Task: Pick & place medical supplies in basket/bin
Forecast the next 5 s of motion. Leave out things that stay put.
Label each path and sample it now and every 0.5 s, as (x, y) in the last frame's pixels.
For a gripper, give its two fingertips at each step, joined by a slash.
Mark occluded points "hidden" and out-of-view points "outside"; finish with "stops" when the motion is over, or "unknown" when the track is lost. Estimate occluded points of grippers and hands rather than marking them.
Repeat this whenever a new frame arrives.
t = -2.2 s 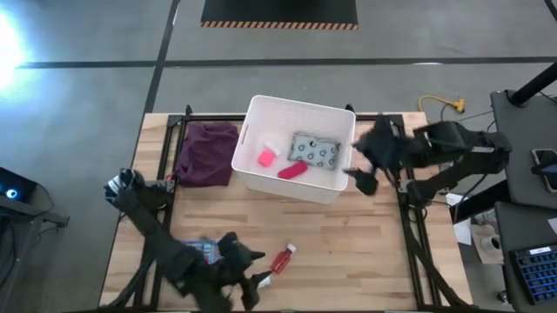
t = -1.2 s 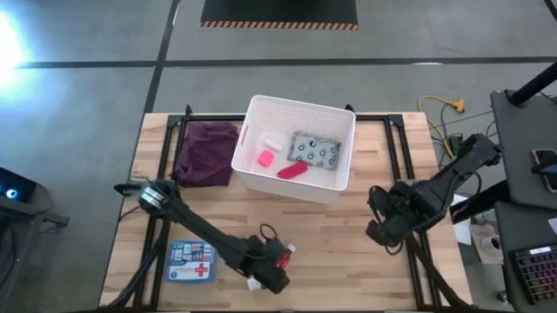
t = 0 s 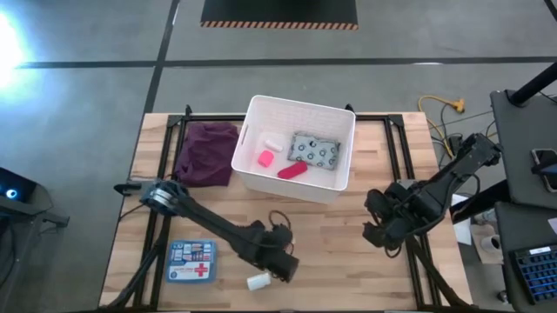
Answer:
red bottle with white cap: (281, 253) (278, 146) (295, 146) (275, 134) stops
white pill bottle: (259, 282) (259, 282) (259, 282) (259, 282) (259, 282) (260, 282) (266, 276) (273, 268) (275, 263) hidden hidden
robot's left gripper: (275, 246)/(281, 253) (272, 145)/(280, 153) (266, 137)/(279, 153) (252, 244)/(257, 264) (250, 268)/(254, 286) (255, 279)/(257, 298) (253, 269)/(259, 285) (258, 273)/(261, 283) (266, 258)/(268, 271) (281, 237)/(281, 253) (283, 241)/(282, 254)
robot's right gripper: (364, 223)/(375, 204) (362, 223)/(374, 203) (351, 233)/(359, 212) (343, 249)/(347, 225) (342, 251)/(347, 227) stops

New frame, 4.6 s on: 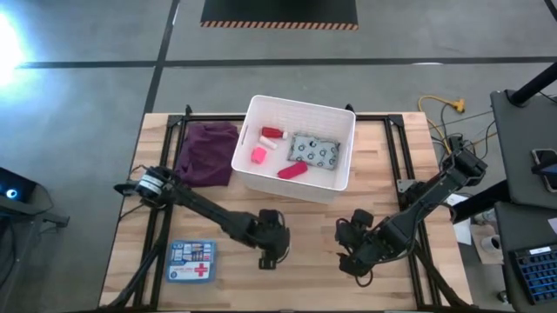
white pill bottle: hidden hidden hidden (285, 249) (287, 208) (288, 167) (287, 144) stops
blue first aid kit: (191, 261) (191, 261) (191, 261) (191, 261) (191, 261) (191, 261) (191, 261) (191, 261) (199, 258) (218, 251) (233, 245)
robot's left gripper: (279, 237)/(279, 253) (282, 241)/(282, 254) (277, 242)/(278, 255) (280, 244)/(281, 254) (290, 209)/(294, 221) (261, 125)/(270, 137) (241, 170)/(249, 188) (203, 239)/(207, 244) (174, 253)/(174, 253) (194, 257)/(194, 257) (223, 232)/(223, 232)
robot's right gripper: (338, 253)/(345, 231) (339, 252)/(346, 230) (339, 252)/(346, 230) (339, 252)/(346, 230) (339, 249)/(346, 226) (339, 247)/(346, 225) (339, 252)/(346, 230) (327, 249)/(334, 226) (327, 248)/(334, 225) (328, 247)/(335, 224) (325, 253)/(331, 231)

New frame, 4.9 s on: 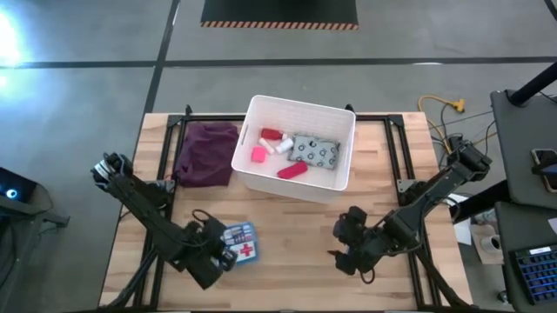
blue first aid kit: (233, 245) (233, 245) (233, 245) (255, 248) (283, 258) (283, 258) (289, 260) (300, 262) (304, 263) stops
robot's left gripper: (226, 244)/(226, 244) (213, 240)/(213, 240) (204, 235)/(204, 235) (232, 234)/(232, 234) (257, 251)/(257, 251) (253, 253)/(253, 253) (260, 259)/(260, 259) (278, 262)/(278, 262) (291, 256)/(291, 256) (292, 256)/(292, 256) (293, 255)/(298, 258)
robot's right gripper: (328, 250)/(334, 228) (318, 255)/(325, 243) (323, 257)/(325, 255) (323, 259)/(325, 257) (311, 268)/(314, 265) (306, 267)/(310, 262) (305, 265)/(310, 258) (317, 271)/(321, 263) (320, 267)/(325, 259) (318, 263)/(322, 255) (317, 264)/(322, 256)

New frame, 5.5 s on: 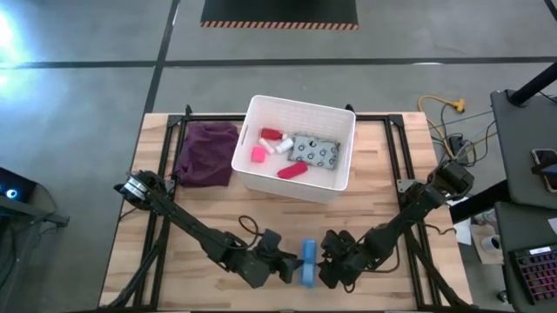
blue first aid kit: (308, 263) (308, 263) (308, 263) (307, 263) (308, 263) (305, 263) (305, 266) (304, 263) (302, 261) (299, 260) (295, 256)
robot's left gripper: (298, 257)/(304, 261) (301, 253)/(307, 257) (298, 255)/(305, 258) (298, 253)/(310, 259) (296, 252)/(309, 260) (295, 250)/(309, 260) (303, 256)/(316, 265) (305, 254)/(318, 263) (293, 258)/(307, 269) stops
robot's right gripper: (317, 264)/(322, 256) (317, 264)/(322, 256) (317, 264)/(322, 256) (316, 268)/(320, 259) (318, 264)/(322, 255) (316, 266)/(320, 257) (316, 265)/(320, 256) (314, 265)/(318, 256) (313, 265)/(317, 256) (308, 262)/(312, 252) (302, 256)/(306, 246)

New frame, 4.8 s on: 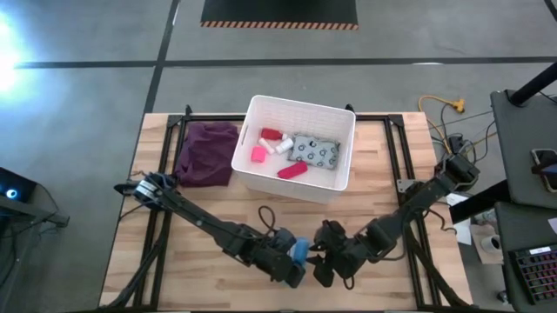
blue first aid kit: (297, 258) (293, 254) (295, 254) (296, 254) (296, 253) (296, 254) (296, 255) (302, 255) (308, 255) (313, 256) (315, 256)
robot's left gripper: (291, 258)/(304, 270) (278, 260)/(291, 272) (263, 248)/(275, 255) (274, 242)/(281, 246) (275, 246)/(282, 249) (280, 249)/(286, 252) (282, 240)/(288, 245) (278, 241)/(284, 246) (276, 242)/(283, 247) (281, 245)/(287, 249) (293, 244)/(298, 248)
robot's right gripper: (305, 257)/(308, 248) (302, 255)/(305, 245) (325, 255)/(330, 247) (325, 264)/(330, 257) (315, 256)/(319, 248) (293, 257)/(296, 247) (317, 260)/(320, 250) (324, 260)/(327, 251) (328, 259)/(331, 249) (338, 260)/(341, 251) (347, 265)/(352, 257)

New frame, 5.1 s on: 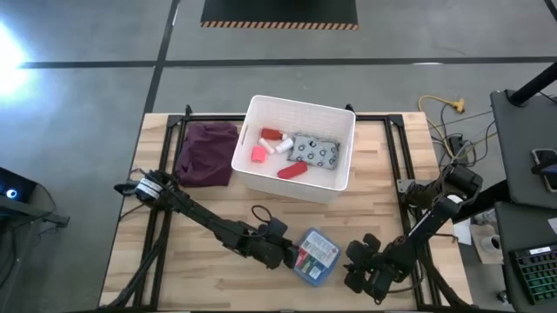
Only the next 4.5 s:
robot's left gripper: (292, 243)/(298, 247) (297, 250)/(303, 255) (295, 256)/(300, 261) (296, 257)/(301, 262) (295, 259)/(300, 263) (294, 259)/(300, 263) (293, 261)/(298, 266) (287, 262)/(292, 268) (284, 264)/(289, 270) (273, 269)/(278, 275)
robot's right gripper: (344, 266)/(348, 258) (336, 259)/(340, 251) (329, 264)/(331, 254) (319, 258)/(321, 248) (310, 259)/(312, 248) (315, 254)/(325, 239) (311, 259)/(326, 248) (304, 260)/(321, 254) (303, 267)/(321, 260) (310, 269)/(317, 265)

